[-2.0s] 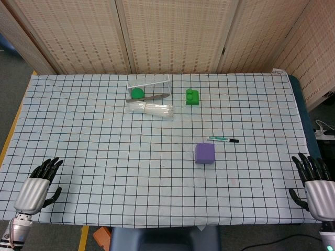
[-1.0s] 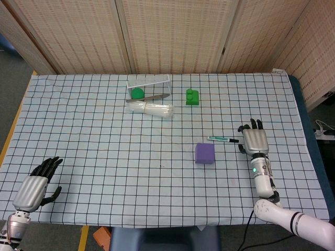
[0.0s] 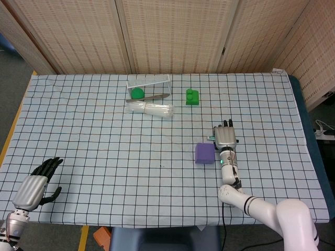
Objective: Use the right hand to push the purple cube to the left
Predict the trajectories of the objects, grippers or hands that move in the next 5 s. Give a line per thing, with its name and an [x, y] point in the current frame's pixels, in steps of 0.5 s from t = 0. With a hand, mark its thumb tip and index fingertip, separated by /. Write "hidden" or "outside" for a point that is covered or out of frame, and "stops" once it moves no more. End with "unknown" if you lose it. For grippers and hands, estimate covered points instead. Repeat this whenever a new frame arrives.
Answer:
purple cube: [205, 153] [205, 153] [205, 153] [205, 153] [205, 153] [205, 153] [205, 153] [205, 153] [202, 154] [184, 158] [177, 162]
green and white marker with black cap: [223, 139] [223, 140] [224, 141] [224, 141] [225, 142] [228, 144] [240, 148] [241, 154] [226, 152] [208, 154] [203, 160]
right robot hand: [215, 141]/[214, 134] [215, 142]/[214, 136] [216, 143]/[214, 137] [216, 143]/[214, 138] [216, 144]/[214, 139] [219, 146]/[217, 141] [230, 150]/[230, 143] [231, 156]/[231, 150] [216, 154]/[215, 148] [199, 157]/[197, 151] [194, 164]/[192, 157]

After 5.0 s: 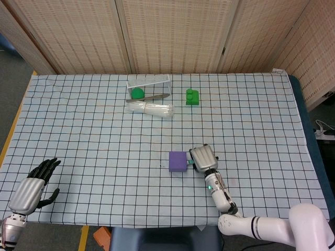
purple cube: [177, 162] [170, 163] [158, 164] [150, 166] [142, 167] [136, 167] [130, 168] [123, 169] [118, 170] [115, 171] [115, 171]
green and white marker with black cap: [203, 160] [195, 162] [184, 162] [176, 164] [168, 165] [162, 164] [157, 164] [149, 165] [148, 163] [155, 160] [200, 161]
right robot hand: [194, 164]/[192, 157] [186, 166]/[185, 159] [175, 166]/[174, 159] [168, 168]/[166, 162] [159, 168]/[158, 161] [153, 167]/[151, 161] [148, 168]/[146, 162] [141, 169]/[139, 163] [139, 168]/[137, 162] [146, 164]/[143, 158] [191, 166]/[189, 159]

